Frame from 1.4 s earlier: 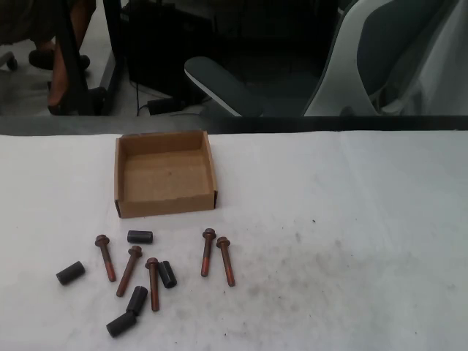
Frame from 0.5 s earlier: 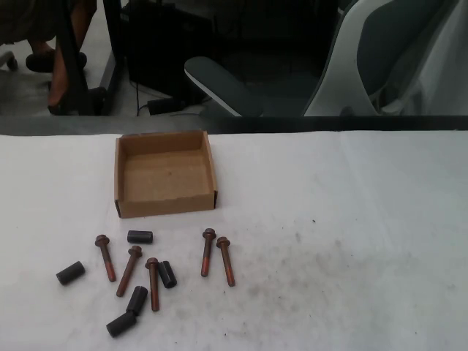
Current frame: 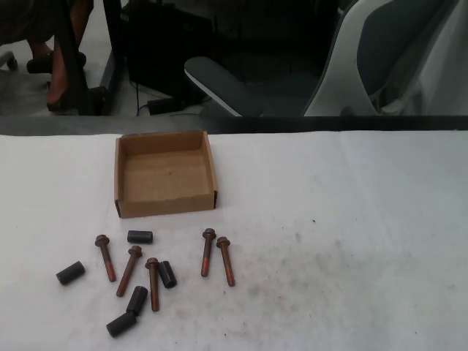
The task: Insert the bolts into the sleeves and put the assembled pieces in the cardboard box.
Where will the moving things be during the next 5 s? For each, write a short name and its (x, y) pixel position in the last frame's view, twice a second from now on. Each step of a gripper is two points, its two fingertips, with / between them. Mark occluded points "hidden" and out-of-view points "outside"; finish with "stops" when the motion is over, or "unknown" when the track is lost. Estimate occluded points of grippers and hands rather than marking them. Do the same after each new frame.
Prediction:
black sleeve: (71, 273) (71, 273) (71, 273) (71, 273) (71, 273) (71, 273) (73, 272) (76, 272) (79, 272) (82, 271) (85, 271)
rusty bolt: (106, 257) (106, 257) (106, 257) (106, 257) (106, 257) (106, 257) (110, 257) (114, 258) (119, 258) (124, 258) (128, 258)
rusty bolt: (129, 271) (129, 271) (129, 271) (129, 271) (129, 271) (129, 271) (134, 270) (139, 270) (145, 270) (150, 270) (156, 270)
left gripper: outside outside (17, 283)/(6, 282) (15, 273)/(3, 272) (17, 308)/(2, 301) (66, 274)/(53, 267) (79, 264)/(68, 257) (82, 265)/(70, 257) (84, 266)/(73, 257) (87, 267)/(76, 258) (89, 268)/(78, 258)
right gripper: outside outside outside outside outside (449, 147)/(453, 132) (432, 151)/(438, 138) (411, 157)/(418, 144) (390, 163)/(399, 151) (369, 168)/(380, 158) (348, 174)/(360, 164)

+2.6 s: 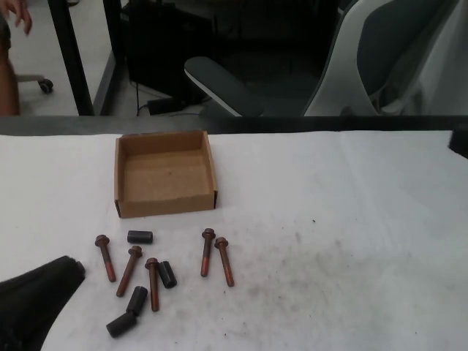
black sleeve: (71, 273) (74, 272) (77, 272) (79, 272) (82, 271) (85, 271) (88, 270) (91, 270) (94, 270) (96, 269) (99, 269)
rusty bolt: (106, 257) (111, 258) (115, 258) (120, 258) (124, 258) (129, 258) (134, 258) (138, 258) (143, 258) (147, 258) (152, 259)
rusty bolt: (129, 271) (135, 270) (141, 270) (146, 270) (152, 270) (157, 270) (163, 270) (168, 269) (174, 269) (179, 269) (185, 269)
left gripper: (78, 263)/(66, 257) (80, 264)/(68, 257) (82, 265)/(71, 257) (85, 266)/(74, 257) (87, 267)/(76, 258) (90, 268)/(79, 258) (92, 269)/(81, 258) (95, 270)/(84, 259) (97, 271)/(87, 259) (100, 272)/(89, 259) (102, 273)/(92, 259)
right gripper: (449, 147)/(453, 132) (428, 153)/(434, 139) (407, 158)/(415, 146) (386, 164)/(395, 152) (365, 169)/(376, 159) (344, 175)/(356, 166) (323, 181)/(337, 172) (302, 186)/(318, 179) (281, 192)/(298, 186) (260, 197)/(279, 192) (238, 203)/(259, 199)

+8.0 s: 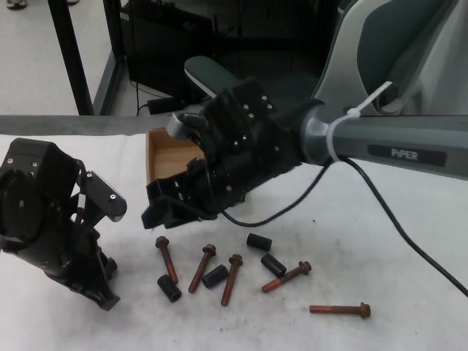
black sleeve: (106, 269) (112, 265) (112, 262) (112, 260) (113, 255) (114, 253) (115, 252) (116, 252) (116, 251) (118, 251) (132, 224)
rusty bolt: (167, 259) (193, 257) (200, 256) (200, 256) (200, 256) (200, 256) (198, 256) (191, 257) (184, 258) (175, 261) (173, 169)
left gripper: (110, 276)/(100, 263) (117, 273)/(105, 259) (117, 270)/(105, 256) (117, 268)/(105, 254) (118, 263)/(106, 250) (120, 261)/(108, 248) (121, 260)/(109, 246) (121, 260)/(110, 246) (122, 259)/(110, 246) (124, 258)/(112, 245) (140, 232)/(126, 219)
right gripper: (145, 224)/(168, 225) (153, 270)/(178, 263) (154, 255)/(177, 247) (177, 233)/(197, 224) (190, 237)/(217, 229) (191, 243)/(217, 237) (187, 250)/(214, 246) (180, 259)/(202, 256) (176, 265)/(191, 260) (170, 268)/(182, 258) (169, 173)/(173, 165)

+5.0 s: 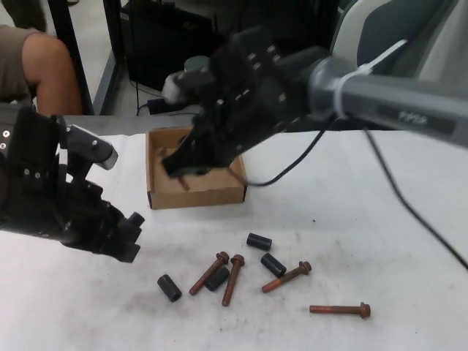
black sleeve: (132, 224) (168, 167) (165, 136) (162, 104) (161, 97) (162, 96) (162, 96) (157, 83) (158, 88) (159, 92) (164, 100)
rusty bolt: (173, 169) (164, 78) (163, 50) (163, 22) (137, 31) (138, 45) (157, 39) (161, 51) stops
left gripper: (140, 232)/(126, 219) (176, 175)/(164, 165) (172, 145)/(161, 133) (168, 114)/(159, 101) (168, 106)/(159, 93) (168, 105)/(159, 92) (168, 105)/(159, 92) (165, 94)/(154, 80) (166, 98)/(155, 85) (167, 102)/(157, 89) (170, 110)/(161, 97)
right gripper: (169, 173)/(173, 165) (162, 84)/(164, 75) (161, 56)/(162, 46) (160, 28)/(161, 17) (133, 37)/(135, 26) (135, 53)/(135, 42) (153, 48)/(154, 36) (157, 60)/(158, 48) stops

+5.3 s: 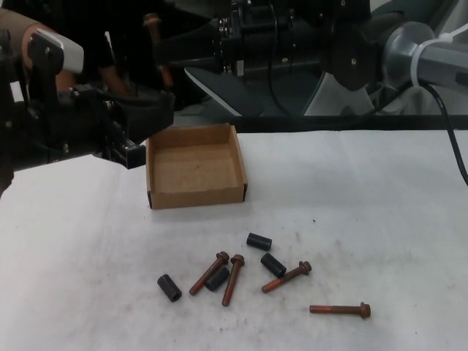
black sleeve: (167, 105) (167, 106) (166, 105) (166, 103) (165, 95) (165, 88) (165, 88) (166, 85) (160, 72) (152, 62) (146, 56)
rusty bolt: (159, 50) (160, 51) (152, 57) (145, 61) (151, 44) (159, 29) (159, 36) (159, 40) (158, 37) (157, 38) (147, 52)
left gripper: (173, 115)/(164, 102) (173, 116)/(164, 103) (172, 114)/(163, 101) (172, 113)/(163, 100) (171, 105)/(162, 92) (170, 97)/(162, 85) (171, 97)/(162, 84) (172, 94)/(163, 81) (166, 81)/(157, 69) (159, 72)/(149, 61) (153, 66)/(143, 56)
right gripper: (156, 59)/(156, 47) (156, 60)/(157, 48) (149, 66)/(149, 54) (142, 71)/(142, 58) (148, 53)/(148, 41) (154, 36)/(155, 25) (155, 44)/(155, 32) (155, 48)/(156, 36) (154, 44)/(155, 32) (153, 44)/(154, 31) (153, 53)/(148, 34)

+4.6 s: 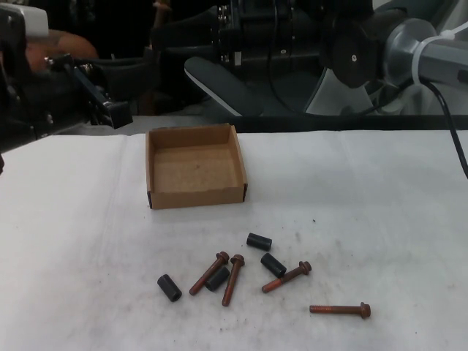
black sleeve: (151, 62) (144, 55) (143, 61) (149, 63) (165, 91) (185, 123) (189, 133) (212, 155) (226, 169) stops
rusty bolt: (156, 38) (145, 55) (141, 70) (147, 71) (163, 99) (184, 128) (188, 139) (211, 160) (225, 173) stops
left gripper: (158, 72)/(148, 61) (152, 65)/(142, 54) (151, 70)/(141, 60) (156, 72)/(148, 62) (171, 97)/(165, 87) (192, 127)/(186, 118) (197, 137)/(195, 125) (207, 140)/(193, 124) (211, 159)/(194, 135) (197, 193)/(193, 161) (186, 207)/(187, 175)
right gripper: (153, 45)/(154, 31) (153, 55)/(147, 34) (168, 62)/(160, 42) (198, 101)/(189, 89) (222, 138)/(211, 132) (230, 148)/(220, 142) (230, 148)/(220, 142) (231, 155)/(222, 148) (238, 179)/(229, 173) (260, 218)/(252, 212) (279, 231)/(270, 224)

